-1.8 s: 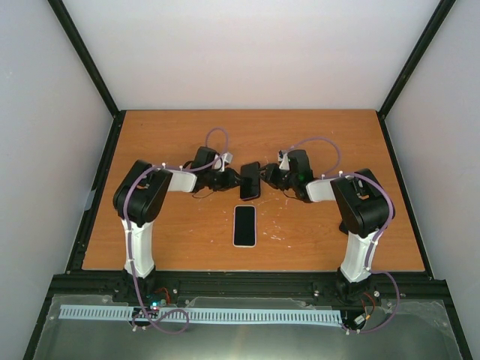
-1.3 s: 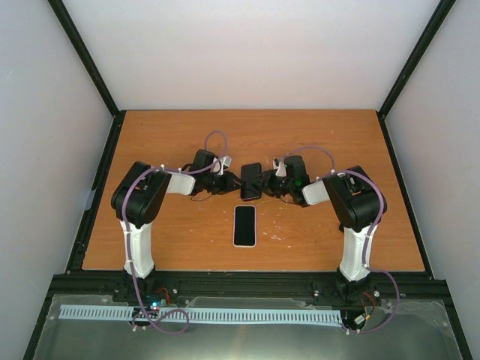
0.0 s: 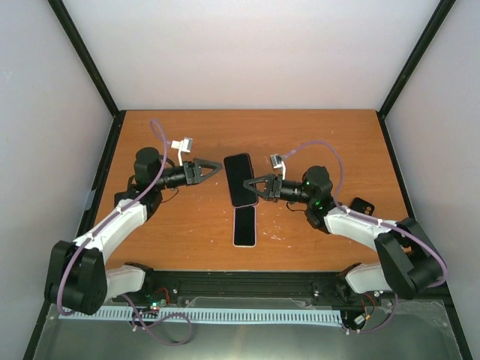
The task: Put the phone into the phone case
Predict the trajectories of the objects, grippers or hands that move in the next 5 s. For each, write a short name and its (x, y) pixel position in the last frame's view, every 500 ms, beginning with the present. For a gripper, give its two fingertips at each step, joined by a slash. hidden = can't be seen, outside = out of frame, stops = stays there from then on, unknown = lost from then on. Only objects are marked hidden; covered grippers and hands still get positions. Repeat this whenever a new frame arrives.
maroon-edged phone in black case: (241, 180) (233, 186) (232, 186) (234, 179) (235, 173) (236, 173) (238, 175) (239, 175) (241, 179) (242, 185) (242, 191)
robot's left gripper: (217, 169)/(221, 166) (217, 171)/(217, 171) (218, 171)/(218, 171) (220, 181)/(220, 178) (226, 186)/(225, 184) (226, 187)/(226, 186) (226, 188)/(227, 184) (228, 189)/(228, 189) (229, 194)/(229, 193) (229, 195)/(229, 195) (227, 174)/(231, 174)
robot's right gripper: (244, 184)/(244, 185) (236, 189)/(235, 190) (236, 190)/(236, 191) (237, 183)/(237, 184) (238, 175)/(238, 176) (238, 177)/(238, 179) (240, 178)/(240, 179) (240, 177)/(241, 179) (247, 167)/(249, 170) (252, 167)/(252, 167) (248, 176)/(248, 176)

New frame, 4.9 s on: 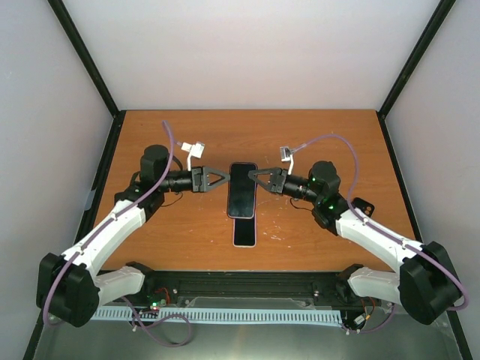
maroon-edged phone in black case: (242, 191) (240, 193) (252, 194) (269, 195) (272, 194) (275, 197) stops
blue-edged phone: (134, 199) (134, 199) (134, 199) (134, 199) (134, 199) (134, 199) (134, 199) (134, 199) (134, 199) (134, 199) (144, 196)
robot's left gripper: (226, 177)/(230, 177) (230, 173)/(231, 173) (225, 177)/(232, 175) (220, 189)/(229, 186) (212, 190)/(226, 187) (193, 188)/(212, 180) (157, 184)/(178, 168) (101, 188)/(114, 165) (104, 201)/(115, 177) (109, 199)/(119, 175) (125, 190)/(135, 167)
robot's right gripper: (249, 174)/(250, 174) (247, 177)/(248, 178) (252, 178)/(253, 178) (275, 180)/(276, 181) (274, 180)/(276, 180) (281, 182)/(293, 185) (287, 167)/(310, 175) (285, 176)/(306, 185) (304, 180)/(328, 192) (336, 198)/(350, 207) (349, 206)/(362, 217)

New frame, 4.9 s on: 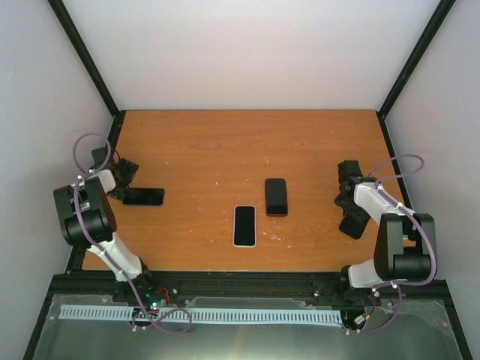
blue-edged phone: (143, 196) (147, 196) (147, 196) (148, 196) (150, 194) (150, 194) (150, 194) (149, 195) (160, 189) (194, 196) (211, 209)
black phone case: (357, 218) (357, 218) (338, 209) (298, 203) (246, 207) (228, 212) (220, 218) stops
robot's left gripper: (123, 190)/(134, 168) (124, 190)/(135, 166) (131, 202)/(138, 177) (142, 206)/(148, 182) (143, 204)/(149, 182) (148, 206)/(157, 184) (148, 207)/(157, 185) (146, 207)/(154, 188) (151, 201)/(162, 185) (185, 196)/(203, 185) (201, 212)/(221, 206)
robot's right gripper: (348, 205)/(362, 217) (345, 210)/(353, 217) (335, 205)/(335, 205) (288, 194)/(288, 195) (234, 205)/(234, 205) (217, 210)/(217, 210) (206, 216)/(214, 219) (203, 205)/(220, 210) (222, 198)/(239, 201) (242, 195)/(259, 199) (247, 196)/(263, 201)

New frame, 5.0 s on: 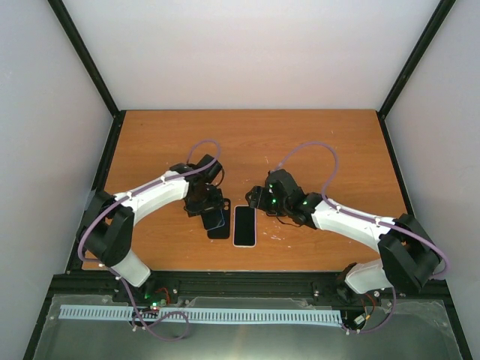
blue-edged phone: (211, 209) (219, 214) (220, 216) (220, 217) (220, 217) (220, 217) (219, 218) (219, 219) (218, 219) (217, 219) (213, 218)
robot's left gripper: (201, 213)/(221, 207) (209, 217)/(230, 214) (208, 220)/(232, 218) (204, 214)/(226, 210) (198, 216)/(213, 209) (206, 220)/(215, 215) (208, 222)/(213, 218) (207, 224)/(213, 219) stops
robot's right gripper: (247, 196)/(263, 201) (246, 196)/(263, 201) (247, 197)/(263, 202) (245, 200)/(257, 204) (232, 214)/(239, 216) (228, 219)/(232, 220) (225, 221)/(227, 222) (225, 222)/(231, 224) (219, 220)/(229, 222) (216, 217)/(227, 221) (215, 214)/(224, 220)

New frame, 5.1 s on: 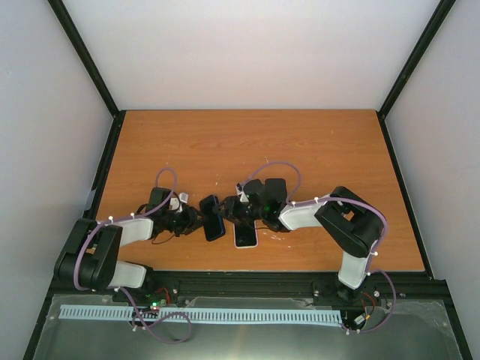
blue-edged phone: (212, 218) (212, 218) (214, 213) (217, 207) (219, 201) (219, 196) (219, 200) (220, 207) (220, 212) (220, 216) (220, 219)
black phone case: (212, 218) (212, 218) (214, 213) (217, 208) (219, 202) (219, 197) (219, 201) (220, 207) (220, 212) (220, 216) (220, 219)
robot's left gripper: (204, 223)/(209, 219) (203, 224)/(209, 219) (203, 225)/(209, 220) (203, 209)/(212, 201) (205, 193)/(211, 190) (211, 196)/(211, 196) (211, 200)/(211, 200) (212, 206)/(211, 207) (211, 199)/(211, 204) (209, 189)/(209, 190) (210, 190)/(210, 191)
robot's right gripper: (212, 210)/(220, 216) (210, 211)/(217, 216) (213, 219)/(215, 220) (217, 212)/(219, 212) (227, 200)/(228, 200) (225, 199)/(225, 198) (221, 200)/(224, 198) (222, 192)/(224, 192) (226, 192)/(227, 191) (226, 198)/(226, 197) (227, 197)/(228, 197)

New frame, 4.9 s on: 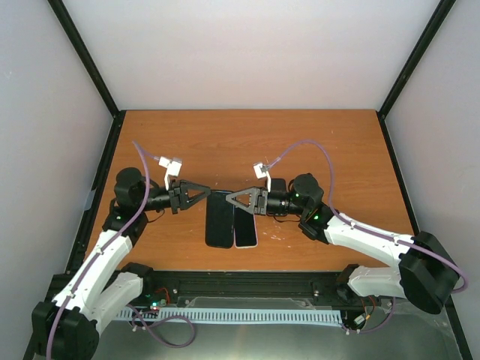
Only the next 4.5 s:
blue-edged phone: (220, 219) (221, 218) (218, 206) (219, 198) (219, 190) (218, 191) (213, 192) (209, 193) (205, 196) (203, 198)
black phone case: (220, 219) (221, 218) (218, 206) (219, 198) (219, 190) (218, 191) (213, 192) (209, 193) (205, 196) (203, 198)
robot's left gripper: (210, 190)/(210, 191) (210, 189)/(211, 192) (212, 199)/(212, 200) (212, 192)/(212, 192) (211, 184)/(212, 184) (212, 183)/(213, 183) (200, 180)/(202, 179) (200, 189)/(201, 188) (194, 196)/(202, 188) (180, 183)/(197, 172)
robot's right gripper: (227, 197)/(228, 197) (228, 196)/(228, 195) (229, 184)/(229, 184) (227, 191)/(231, 192) (227, 206)/(228, 206) (228, 206)/(231, 209) (235, 205)/(244, 207) (245, 201)/(260, 202) (248, 198)/(265, 200) (266, 189)/(287, 192)

